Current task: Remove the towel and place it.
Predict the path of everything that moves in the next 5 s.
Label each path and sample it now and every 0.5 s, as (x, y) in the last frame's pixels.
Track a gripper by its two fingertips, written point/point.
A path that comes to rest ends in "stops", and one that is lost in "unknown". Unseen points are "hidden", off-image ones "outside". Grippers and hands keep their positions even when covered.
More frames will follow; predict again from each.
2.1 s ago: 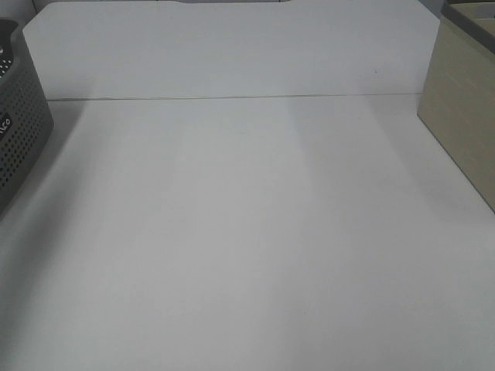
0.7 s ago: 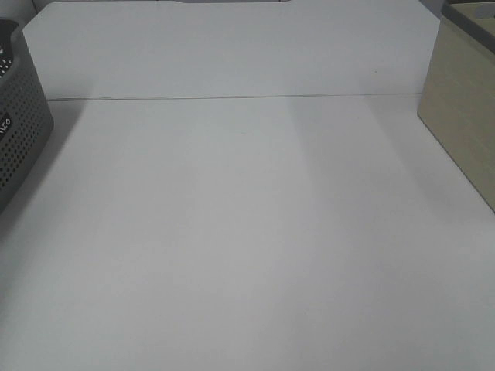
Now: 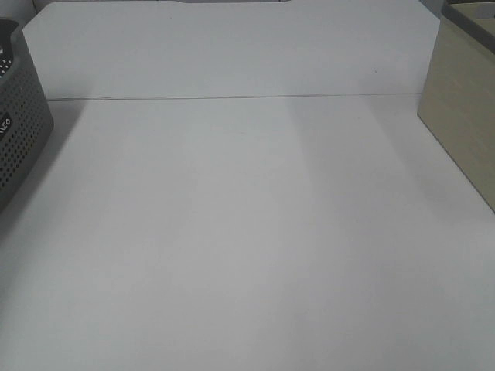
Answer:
blue towel: hidden hidden hidden hidden hidden (4, 60) (14, 62) (29, 66) (44, 69) (51, 70) (55, 70)
right gripper: outside outside outside outside outside outside outside outside (466, 110)/(470, 90) (347, 117)/(349, 100) (195, 125)/(193, 113)

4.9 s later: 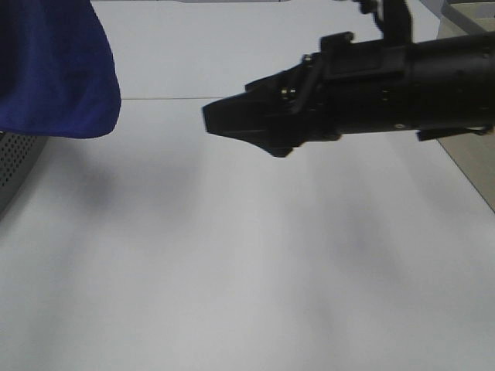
blue towel: (54, 70) (58, 70) (55, 71) (51, 73) (57, 72) (89, 62) (141, 65) (199, 90) (243, 101) (225, 102) (203, 108)
right gripper: (207, 125)/(205, 113) (117, 125)/(115, 114) (94, 124)/(92, 113) (60, 119)/(60, 109) (88, 116)/(86, 106) (159, 96)/(155, 87) (254, 51)/(249, 44) outside outside outside outside

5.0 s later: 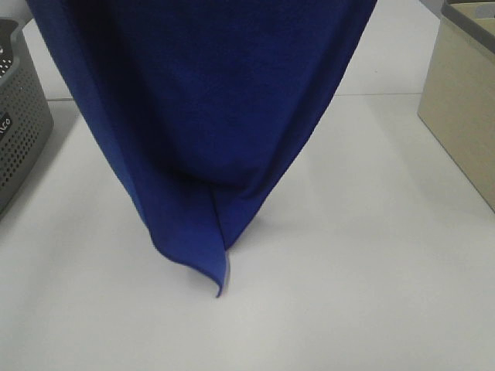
blue towel: (203, 108) (190, 141) (224, 151) (215, 91) (241, 43) (250, 50) (237, 73) (231, 98) (232, 153) (232, 186) (232, 242)
left gripper: outside outside outside outside outside outside outside (73, 80)/(81, 74) (56, 166)/(65, 160) (46, 258)/(58, 251) (32, 369)/(45, 361)
right gripper: outside outside outside outside outside outside outside (378, 64)/(385, 69) (393, 147)/(401, 152) (410, 230)/(420, 237) (430, 317)/(441, 324)

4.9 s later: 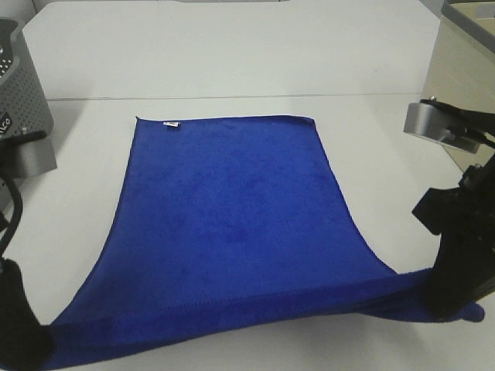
blue towel: (232, 240) (234, 258) (238, 261) stops
left gripper: (32, 369)/(45, 361) outside outside outside outside outside outside outside outside outside (84, 310)/(128, 324)
right gripper: (430, 309)/(441, 316) (428, 366)/(441, 369) outside outside outside outside outside outside outside outside (379, 254)/(423, 257)

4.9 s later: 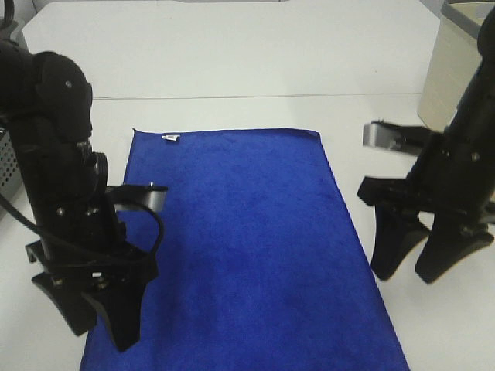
left gripper: (84, 332)/(127, 348) (89, 167)/(132, 171) (75, 122)/(114, 117) (72, 138)/(108, 131) (82, 147)/(115, 139) (99, 140)/(130, 131) (106, 143)/(136, 134) (111, 147)/(142, 138) (121, 149)/(147, 141) (136, 148)/(153, 142) (151, 146)/(159, 144)
right gripper: (381, 277)/(425, 280) (368, 110)/(410, 110) (356, 78)/(390, 86) (345, 108)/(374, 115) (334, 126)/(362, 132) (330, 138)/(355, 144) (321, 140)/(346, 145) (312, 140)/(336, 145) (306, 141)/(326, 145) (304, 140)/(317, 143) (301, 140)/(307, 141)

